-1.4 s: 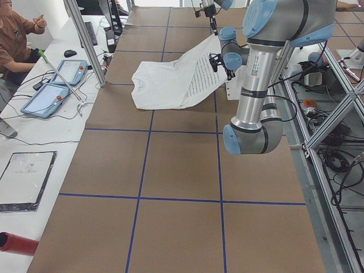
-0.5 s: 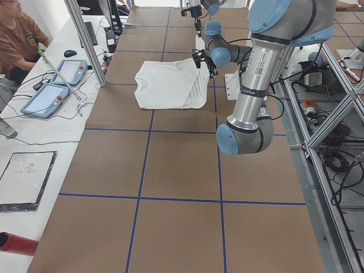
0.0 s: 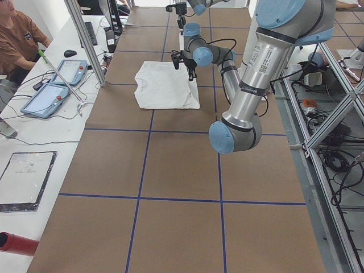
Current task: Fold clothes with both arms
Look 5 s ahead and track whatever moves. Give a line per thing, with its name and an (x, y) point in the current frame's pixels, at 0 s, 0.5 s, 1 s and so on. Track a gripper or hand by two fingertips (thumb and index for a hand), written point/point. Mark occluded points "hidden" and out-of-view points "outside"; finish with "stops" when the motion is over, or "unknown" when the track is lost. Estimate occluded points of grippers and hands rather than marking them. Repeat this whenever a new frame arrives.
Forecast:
white T-shirt: (167, 85) (165, 85) (163, 85) (161, 85) (160, 85) stops
robot's left gripper: (190, 81)/(190, 81) (176, 86)/(176, 85) (160, 91)/(160, 91) (146, 93)/(145, 93) (142, 102)/(142, 101) (140, 104)/(140, 104) (140, 103)/(140, 103) (139, 104)/(139, 102) (139, 108)/(136, 98) (140, 104)/(137, 93) (142, 101)/(138, 90)
robot's right gripper: (182, 36)/(182, 36) (167, 40)/(167, 40) (157, 44)/(157, 44) (152, 48)/(152, 48) (152, 51)/(152, 51) (152, 52)/(152, 52) (153, 54)/(154, 54) (154, 54)/(155, 53) (152, 53)/(157, 50) (167, 59)/(171, 55) (174, 64)/(177, 59)

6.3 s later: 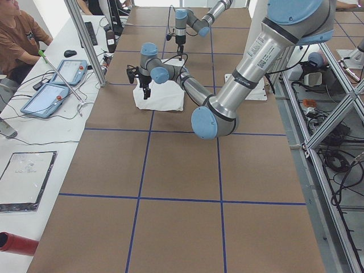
white T-shirt: (160, 85) (172, 78) (185, 71) (191, 69) (195, 69) (200, 68) stops
robot's left gripper: (145, 99)/(142, 89) (148, 95)/(144, 84) (149, 92)/(145, 81) (150, 90)/(146, 80) (157, 88)/(154, 78) (180, 84)/(176, 74) (197, 87)/(191, 78) (203, 92)/(195, 84) (203, 95)/(196, 88) (203, 92)/(197, 86) (202, 92)/(197, 87)
robot's right gripper: (181, 61)/(181, 61) (191, 55)/(191, 55) (210, 49)/(210, 49) (230, 49)/(230, 48) (223, 47)/(222, 44) (201, 33)/(202, 31) (196, 28)/(197, 27) stops

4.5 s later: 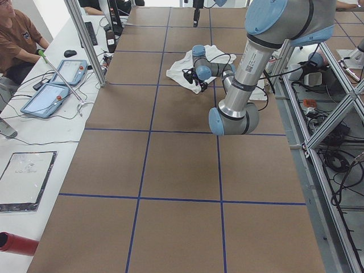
white T-shirt: (201, 68) (201, 68) (200, 69) (194, 72) (185, 77) (172, 83) (168, 85) stops
robot's left gripper: (203, 92)/(197, 86) (202, 92)/(197, 87) (196, 90)/(196, 90) (182, 90)/(181, 90) (160, 96)/(160, 96) (140, 95)/(140, 94) (132, 96)/(132, 95) (129, 95)/(127, 87) (137, 99)/(135, 87) (150, 96)/(149, 83) (156, 96)/(154, 83)
robot's right gripper: (195, 28)/(196, 27) (195, 28)/(196, 27) (195, 28)/(196, 27) (195, 29)/(196, 28) (195, 30)/(196, 28) (194, 30)/(195, 29) (193, 31)/(195, 30) (191, 34)/(192, 32) (188, 42)/(189, 39) (189, 57)/(188, 51) (195, 73)/(192, 65)

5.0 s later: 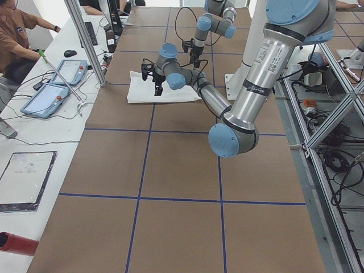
robot's left gripper: (156, 96)/(154, 83) (157, 96)/(155, 83) (157, 96)/(156, 84) (158, 97)/(156, 85) (158, 98)/(156, 85) (158, 97)/(156, 84) (158, 96)/(157, 83) (161, 95)/(159, 82) stops
robot's right gripper: (196, 74)/(192, 66) (200, 81)/(196, 72) (201, 82)/(197, 75) (199, 81)/(197, 77) (200, 81)/(197, 76) (200, 82)/(196, 75) (199, 82)/(195, 74) (198, 75)/(194, 68) (198, 66)/(194, 59) (190, 66)/(186, 58) (178, 74)/(174, 66)

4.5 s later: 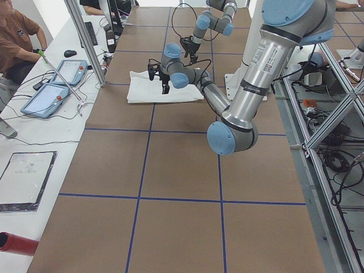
robot's left gripper: (163, 94)/(161, 81) (163, 95)/(161, 82) (163, 95)/(161, 82) (163, 95)/(161, 82) (163, 94)/(161, 81) (163, 93)/(161, 80) (176, 90)/(173, 78) (196, 87)/(191, 76) (203, 93)/(197, 83) (204, 97)/(198, 88) (204, 100)/(198, 91)
robot's right gripper: (190, 66)/(186, 58) (178, 74)/(174, 66) (176, 78)/(172, 70) (177, 77)/(173, 70) (177, 69)/(173, 62) (177, 59)/(173, 51) (182, 56)/(177, 50) (187, 54)/(183, 48) stops

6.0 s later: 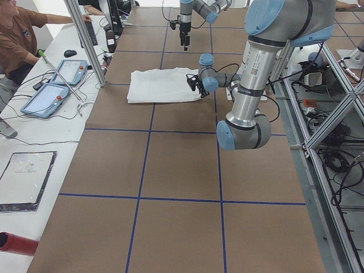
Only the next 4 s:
hand on the right: (88, 19)/(92, 20) (88, 19)/(93, 20) (88, 19)/(92, 20) (87, 13)/(91, 13) (85, 4)/(90, 2) (89, 6)/(94, 6) (93, 8)/(98, 10) (94, 10)/(99, 11) (92, 12)/(97, 9)
robot's left gripper: (202, 98)/(200, 94) (202, 90)/(201, 90) (204, 87)/(204, 86) stops
robot's right gripper: (186, 51)/(183, 46) (186, 49)/(183, 45) (188, 55)/(189, 50) (198, 68)/(202, 62) (200, 72)/(205, 66) (199, 76)/(204, 69) (200, 77)/(205, 70) stops

